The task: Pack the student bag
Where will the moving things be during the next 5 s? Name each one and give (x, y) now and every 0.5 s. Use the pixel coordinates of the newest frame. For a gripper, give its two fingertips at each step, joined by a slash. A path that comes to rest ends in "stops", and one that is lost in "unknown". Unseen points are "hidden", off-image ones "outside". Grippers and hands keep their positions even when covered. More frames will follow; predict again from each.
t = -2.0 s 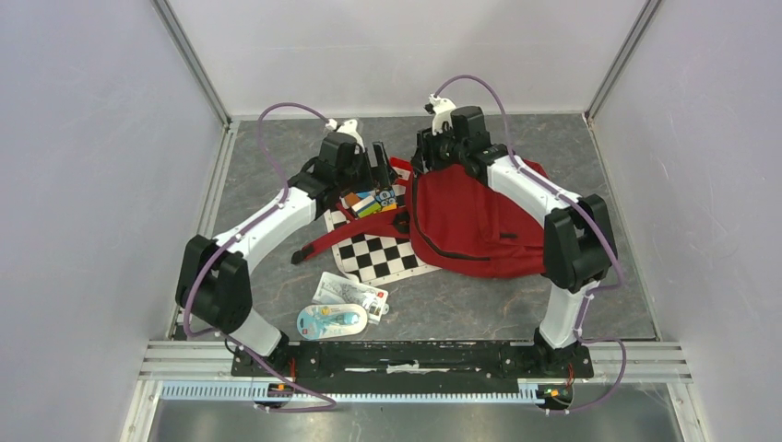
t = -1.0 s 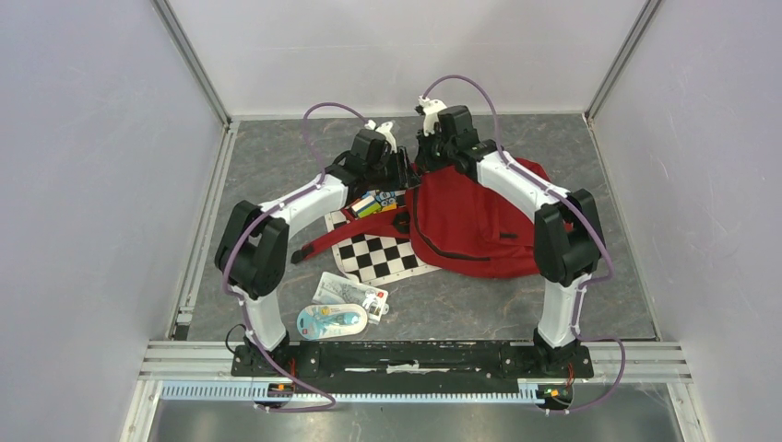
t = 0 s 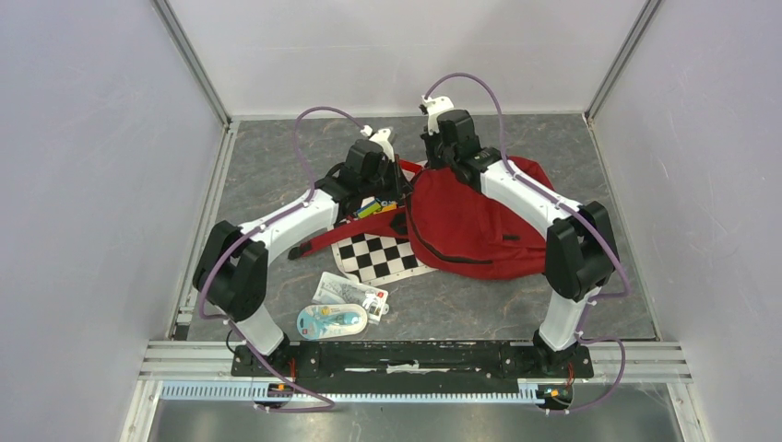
robot's left gripper: (413, 190)/(413, 190) (409, 191)/(409, 191) (405, 190)/(414, 191) (400, 179)/(420, 180) (406, 182)/(412, 182) (410, 184)/(410, 184) (411, 187)/(411, 187) (411, 190)/(411, 190) (411, 190)/(411, 190) (410, 184)/(410, 184) (408, 183)/(408, 183)
robot's right gripper: (433, 150)/(433, 150) (446, 150)/(446, 150) (462, 139)/(463, 138) (429, 170)/(440, 161) (423, 176)/(429, 171) (427, 172)/(427, 172) (419, 173)/(422, 170) (417, 181)/(421, 177) (421, 180)/(421, 180) (439, 168)/(439, 168) (446, 166)/(446, 166)

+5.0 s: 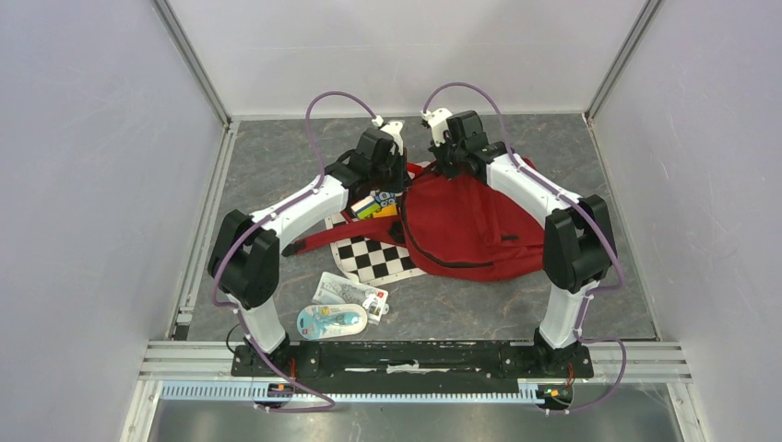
red backpack: (468, 223) (472, 222) (472, 222) (470, 224) (468, 225) (468, 224) (467, 221) (467, 218) (465, 212) stops
robot's left gripper: (408, 182)/(408, 182) (397, 176)/(414, 178) (409, 174)/(424, 176) (414, 184)/(415, 184) (413, 185)/(413, 185) (410, 184)/(410, 184) (404, 184)/(404, 184) (404, 180)/(404, 180) (379, 147)/(401, 145) (380, 168)/(410, 168) (363, 212)/(392, 206)
robot's right gripper: (446, 166)/(446, 166) (442, 159)/(442, 159) (435, 161)/(435, 161) (423, 169)/(423, 169) (419, 174)/(419, 174) (446, 159)/(446, 159) (473, 152)/(473, 152) (473, 154)/(473, 154) (485, 144)/(506, 136) (506, 213)/(522, 213) (490, 229)/(500, 231)

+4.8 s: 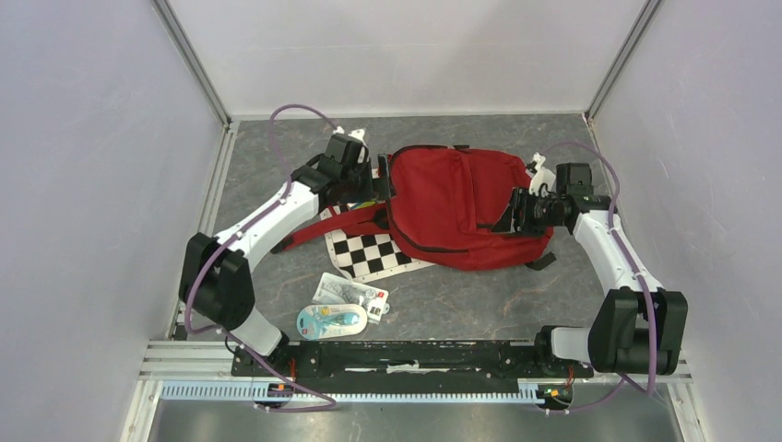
robot's left gripper: (365, 197)/(395, 193) (371, 213)/(393, 207) (382, 210)/(394, 206) (389, 209)/(390, 209) (387, 210)/(387, 210) (383, 210)/(383, 210) (382, 211)/(382, 211) (381, 211)/(381, 211) (367, 200)/(393, 200) (400, 168)/(430, 167) (425, 187)/(453, 183)
robot's right gripper: (492, 229)/(504, 231) (490, 222)/(497, 224) (489, 222)/(493, 224) (487, 225)/(488, 225) (482, 197)/(482, 197) (472, 168)/(472, 168) (469, 148)/(469, 148) (469, 140)/(469, 140) (473, 134)/(488, 132) (479, 185)/(494, 182) (463, 194)/(477, 190)

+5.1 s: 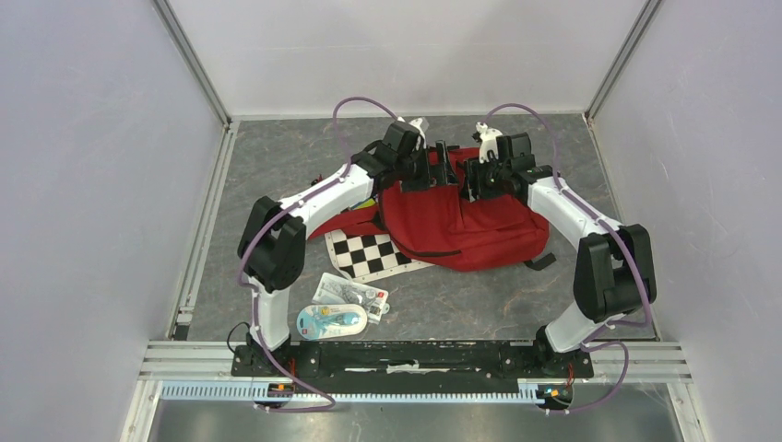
robot's left gripper: (430, 188)/(457, 183) (437, 194)/(461, 190) (443, 196)/(453, 195) (444, 196)/(453, 195) (443, 196)/(457, 194) (448, 197)/(471, 195) (455, 196)/(480, 195) (456, 204)/(462, 204) (450, 208)/(450, 208) (449, 206)/(449, 206) (418, 186)/(448, 186)
robot's right gripper: (460, 194)/(475, 191) (462, 195)/(477, 191) (461, 194)/(476, 190) (460, 208)/(476, 202) (478, 201)/(478, 201) (483, 194)/(483, 194) (484, 193)/(484, 193) (490, 192)/(490, 192) (505, 198)/(505, 198) (506, 195)/(506, 195) (492, 183)/(514, 176)

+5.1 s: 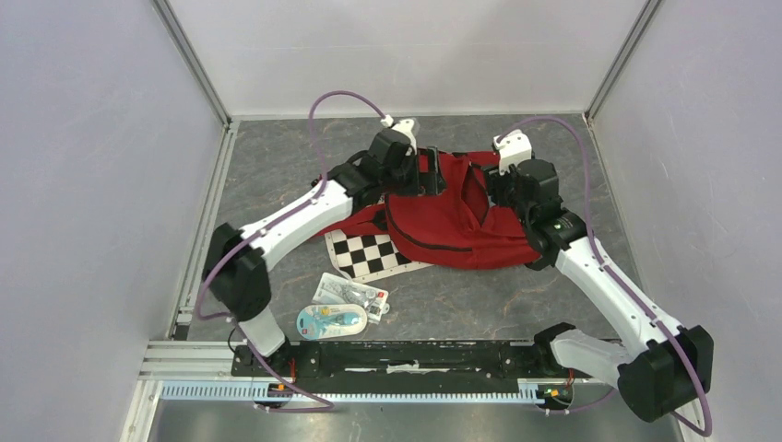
blue oval blister pack: (331, 321) (331, 321) (331, 321) (331, 321) (330, 321) (329, 320) (331, 316) (344, 257) (397, 189) (422, 166) (426, 163)
robot's left gripper: (413, 185)/(444, 185) (326, 215)/(354, 204) (290, 248)/(317, 231) (288, 256)/(315, 239) (288, 260)/(315, 243) (288, 261)/(315, 244) (288, 262)/(314, 245) (285, 222)/(313, 207) (341, 179)/(366, 169) (402, 169)/(414, 160) (417, 160)/(417, 160)
robot's right gripper: (490, 180)/(512, 173) (421, 203)/(434, 186) (368, 286)/(370, 266) (349, 318)/(346, 300) (349, 323)/(346, 308) (348, 322)/(347, 311) (348, 318)/(347, 309) (358, 267)/(360, 258) (410, 199)/(416, 193) (432, 182)/(439, 178) (434, 179)/(441, 176)

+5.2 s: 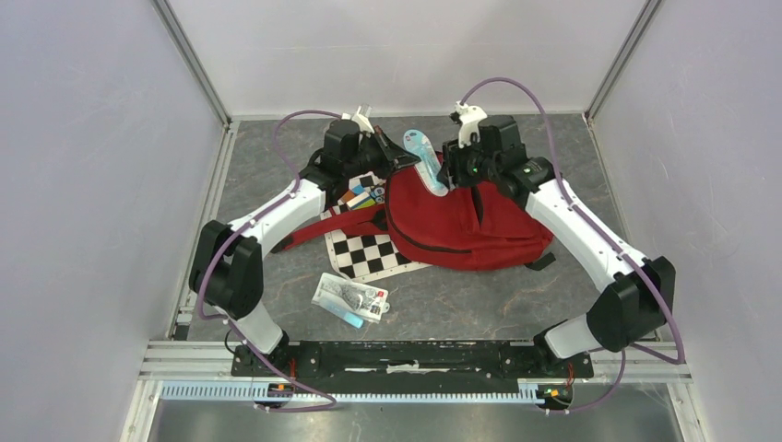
blue oval blister pack: (426, 162) (435, 159) (445, 167) (455, 175) (465, 183) (469, 190) (473, 195) hidden hidden hidden hidden
robot's left gripper: (419, 159)/(419, 159) (428, 156)/(428, 156) (432, 160)/(432, 160) (447, 165)/(447, 165) (458, 180)/(458, 180) (465, 191)/(465, 191) (473, 197)/(473, 197) (496, 199)/(496, 199) (490, 205)/(498, 201) (441, 194)/(468, 187) (355, 228)/(385, 216)
robot's right gripper: (440, 175)/(453, 170) (475, 191)/(493, 185) (474, 203)/(490, 197) (491, 187)/(491, 187) (493, 184)/(493, 184) (491, 181)/(491, 181) (486, 180)/(486, 180) (485, 181)/(485, 181) (490, 183)/(490, 183) (493, 189)/(493, 189) (497, 195)/(497, 195)

